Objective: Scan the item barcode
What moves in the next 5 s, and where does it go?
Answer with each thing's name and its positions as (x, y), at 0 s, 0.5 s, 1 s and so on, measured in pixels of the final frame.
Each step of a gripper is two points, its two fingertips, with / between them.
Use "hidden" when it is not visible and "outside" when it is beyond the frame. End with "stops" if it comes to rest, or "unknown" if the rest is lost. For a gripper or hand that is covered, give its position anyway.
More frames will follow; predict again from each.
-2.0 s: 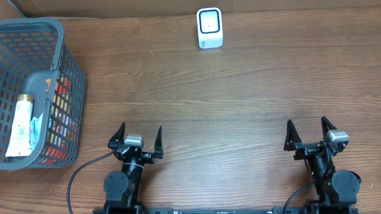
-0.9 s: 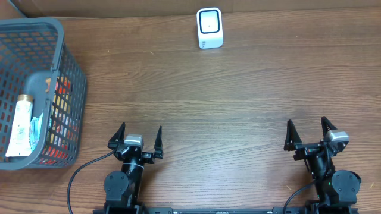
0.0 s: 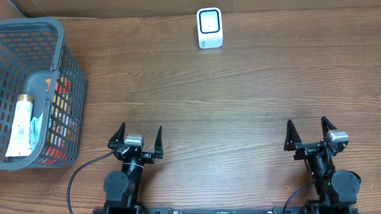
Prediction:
orange spaghetti pack: (59, 120) (59, 120) (59, 120) (59, 120) (59, 120) (59, 120) (59, 120) (59, 120) (60, 119) (58, 116) (46, 107)
robot's left gripper: (126, 123)/(157, 127) (122, 123)/(154, 127) (121, 122)/(153, 125) (116, 117)/(150, 121) (93, 59)/(132, 65) (40, 26)/(82, 18) outside (17, 105)/(43, 91) (45, 98)/(70, 91) (57, 103)/(65, 100) (55, 99)/(56, 98)

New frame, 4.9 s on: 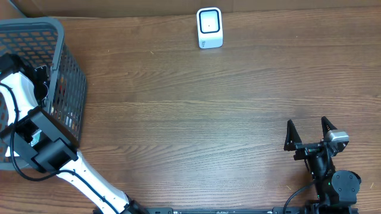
orange spaghetti pack: (52, 114) (21, 80) (85, 73) (133, 75) (158, 90) (183, 106) stops
robot's left gripper: (56, 100)/(58, 99) outside/(1, 51) (19, 25)/(22, 25) (160, 65)/(161, 65) (170, 87)/(193, 82) (114, 27)/(147, 20) outside/(15, 36) outside/(14, 96) (20, 132)/(47, 115) (30, 131)/(58, 121) (35, 131)/(59, 123)

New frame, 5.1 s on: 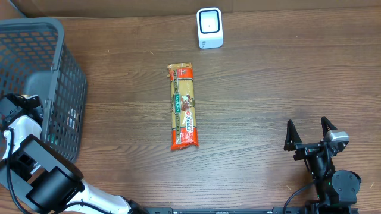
teal packet: (42, 131) (48, 133) (98, 112) (147, 91) (189, 85) (217, 104) (223, 108) stops
robot's left gripper: (36, 131)/(59, 123) (49, 129)/(50, 129) outside (118, 58)/(119, 58) (205, 82)/(207, 82) (198, 89)/(224, 88) (52, 23)/(86, 10) outside/(22, 50) outside/(26, 97) (12, 116)/(42, 103) (10, 116)/(41, 108)

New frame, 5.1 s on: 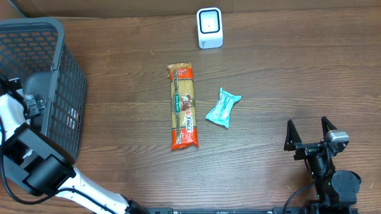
white tube with gold cap: (21, 126) (24, 125) (26, 120) (20, 81) (28, 50) (155, 86) (168, 111) stops
robot's left gripper: (8, 118)/(39, 110) (11, 126)/(38, 118) (27, 123)/(34, 121) (39, 102)/(39, 102) (22, 24)/(23, 24) (163, 91)/(163, 91) (156, 107)/(181, 102) (119, 49)/(152, 43) outside/(5, 75) (16, 122)/(44, 103) (42, 123)/(69, 114)

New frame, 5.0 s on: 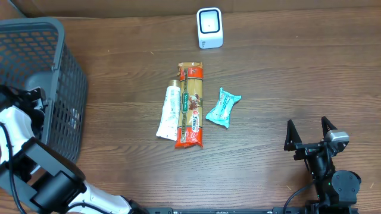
small orange packet: (74, 118) (73, 120) (58, 131) (39, 118) (42, 72) (85, 67) (140, 102) (151, 109) stops
robot's left gripper: (44, 124)/(70, 115) (54, 124)/(72, 118) (43, 134)/(61, 126) (52, 130)/(54, 129) outside/(3, 43) (116, 65)/(121, 64) (143, 105)/(159, 103) (129, 82)/(157, 80) (94, 73)/(132, 70) (91, 78)/(130, 75) (91, 79)/(130, 76)
robot's right gripper: (290, 121)/(322, 118) (290, 121)/(322, 118) (290, 121)/(322, 118) (290, 121)/(322, 118) (290, 121)/(322, 118) (290, 121)/(322, 118) (290, 121)/(322, 118) (290, 121)/(322, 118) (290, 120)/(323, 116) (275, 125)/(305, 112) (245, 96)/(264, 91)

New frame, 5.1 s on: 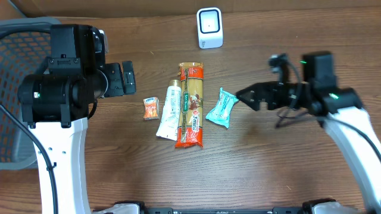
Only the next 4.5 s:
teal packet: (223, 108) (223, 108) (222, 108) (225, 106) (225, 106) (224, 106) (220, 105) (247, 102) hidden hidden
robot's right gripper: (234, 96)/(251, 92) (201, 108)/(219, 108) (202, 112)/(221, 118) (226, 95)/(247, 100) (232, 96)/(249, 96) (228, 103)/(238, 104) (230, 107)/(231, 107) (261, 98)/(261, 98) (281, 106)/(281, 106) (232, 106)/(232, 106)

